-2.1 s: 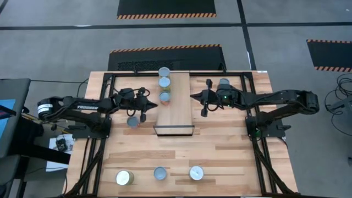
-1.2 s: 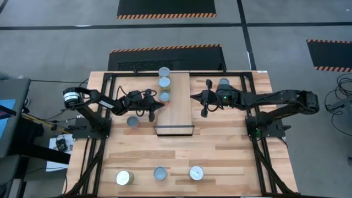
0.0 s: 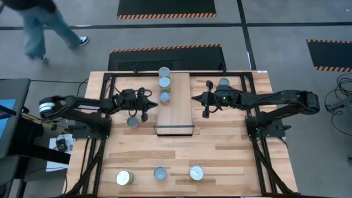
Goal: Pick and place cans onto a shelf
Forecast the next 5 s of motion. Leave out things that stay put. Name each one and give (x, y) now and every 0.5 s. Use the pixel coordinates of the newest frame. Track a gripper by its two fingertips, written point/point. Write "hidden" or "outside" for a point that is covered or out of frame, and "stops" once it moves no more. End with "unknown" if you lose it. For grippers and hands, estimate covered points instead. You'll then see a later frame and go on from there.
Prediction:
orange and green labelled can: (160, 173) (160, 173) (160, 173) (160, 173) (160, 173) (160, 173) (160, 172) (161, 137) (161, 103) (163, 104) (165, 106)
robot's left gripper: (158, 105)/(158, 105) (144, 115)/(144, 115) (148, 137)/(148, 137) (151, 161)/(151, 162) (156, 176)/(154, 179) (156, 174)/(154, 177) (156, 176)/(156, 176) (157, 165)/(157, 165) (160, 107)/(160, 108) (162, 106)/(162, 106) (163, 109)/(163, 109)
robot's right gripper: (192, 98)/(192, 98) (192, 98)/(192, 97) (195, 103)/(195, 103) (205, 113)/(205, 113) (204, 124)/(204, 124) (203, 130)/(204, 130) (205, 131)/(205, 131) (204, 130)/(204, 130) (204, 130)/(204, 130) (204, 134)/(204, 134) (205, 136)/(205, 136)

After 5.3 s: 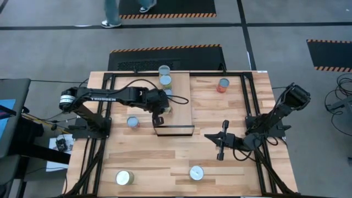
orange and green labelled can: (166, 107) (166, 106) (166, 105) (166, 104) (168, 105) (169, 104) (171, 103) (172, 101) (168, 102) stops
robot's left gripper: (164, 110)/(164, 110) (164, 107)/(164, 108) (164, 106)/(164, 106) (165, 107)/(165, 107) (167, 104)/(167, 105) (167, 106)/(167, 107) (171, 104)/(171, 104) (171, 102)/(171, 102) (169, 100)/(169, 100) (165, 105)/(165, 105) (145, 110)/(145, 111)
robot's right gripper: (205, 136)/(205, 136) (205, 136)/(205, 136) (205, 136)/(205, 136) (205, 136)/(205, 136) (205, 136)/(205, 136) (205, 136)/(205, 136) (205, 136)/(205, 136) (205, 136)/(205, 136) (205, 136)/(205, 136) (204, 135)/(204, 135) (201, 125)/(201, 125)

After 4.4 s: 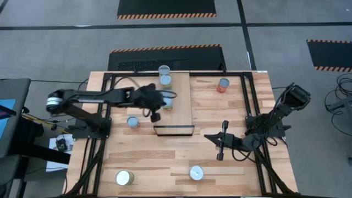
pink and blue labelled can: (133, 123) (133, 123) (133, 123) (133, 123) (133, 123) (134, 124) (145, 143) (154, 155) (158, 160) (158, 160) (157, 154)
robot's left gripper: (166, 104)/(166, 104) (149, 110)/(149, 110) (135, 116)/(136, 119) (135, 121)/(136, 125) (134, 124)/(135, 127) (137, 126)/(137, 126) (142, 146)/(142, 146) (149, 164)/(149, 164) (152, 162)/(152, 162) (153, 162)/(153, 162) (157, 153)/(157, 153)
robot's right gripper: (204, 136)/(204, 136) (202, 126)/(202, 126) (198, 122)/(198, 122) (197, 115)/(197, 114) (195, 113)/(195, 113) (193, 110)/(193, 110) (189, 136)/(189, 136) (174, 155)/(171, 149) (169, 157)/(165, 151) (169, 157)/(166, 153) (180, 151)/(179, 151)

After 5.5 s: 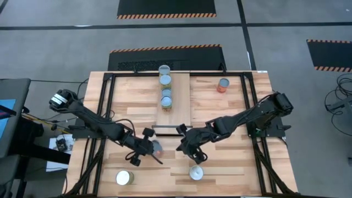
pink and blue labelled can: (156, 148) (152, 153) (155, 151) (155, 154) (155, 154) (154, 154) (156, 153) (160, 156) (180, 153) (195, 97) (188, 96)
robot's left gripper: (153, 152)/(153, 152) (150, 156)/(150, 156) (152, 156)/(152, 156) (154, 159)/(153, 161) (148, 161)/(146, 165) (145, 160)/(145, 161) (145, 160)/(145, 160) (147, 153)/(147, 153) (149, 148)/(149, 148) (157, 140)/(157, 140) (156, 107)/(156, 107)
robot's right gripper: (177, 150)/(177, 150) (177, 150)/(176, 150) (169, 154)/(169, 154) (166, 156)/(165, 155) (159, 160)/(157, 156) (159, 162)/(155, 155) (159, 159)/(157, 156) (162, 162)/(161, 162) (181, 159)/(181, 159) (195, 103)/(195, 103) (188, 97)/(188, 97)

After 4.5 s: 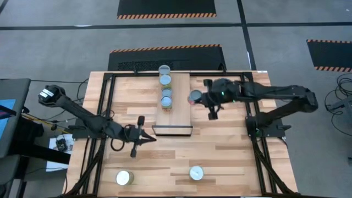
pink and blue labelled can: (195, 97) (188, 96) (181, 96) stops
robot's left gripper: (157, 140)/(157, 140) (156, 107)/(156, 107) (154, 95)/(154, 95) (154, 96)/(154, 96) (154, 96)/(154, 96) (154, 96)/(154, 96) (154, 97)/(154, 97) (153, 104)/(153, 104) (153, 109)/(153, 109) (149, 138)/(149, 138) (134, 158)/(132, 161)
robot's right gripper: (195, 103)/(195, 103) (188, 97)/(188, 97) (179, 98)/(179, 98) (178, 98)/(177, 98) (178, 99)/(177, 97) (178, 99)/(177, 96) (180, 96)/(180, 94) (197, 124)/(197, 124) (202, 159)/(202, 156) (203, 159)/(203, 158) (200, 148)/(200, 148)

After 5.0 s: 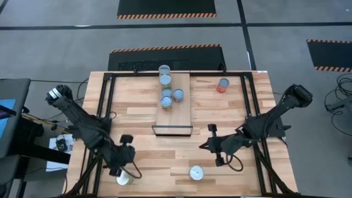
pale green labelled can: (125, 178) (125, 178) (125, 178) (124, 178) (143, 169) (158, 164) (169, 160) (171, 158) stops
robot's left gripper: (134, 158)/(132, 161) (129, 165)/(128, 169) (127, 167)/(126, 172) (127, 171)/(127, 171) (144, 163)/(144, 163) (163, 150)/(163, 150) (170, 155)/(170, 155) (171, 151)/(171, 153) (163, 155)/(163, 156) (152, 147)/(152, 148) (150, 144)/(150, 144)
robot's right gripper: (200, 148)/(200, 148) (200, 148)/(199, 148) (200, 148)/(199, 148) (200, 148)/(199, 148) (200, 148)/(199, 148) (200, 148)/(200, 148) (200, 148)/(200, 148) (200, 148)/(200, 148) (196, 149)/(195, 146) (180, 161)/(179, 158) (176, 166)/(173, 159)

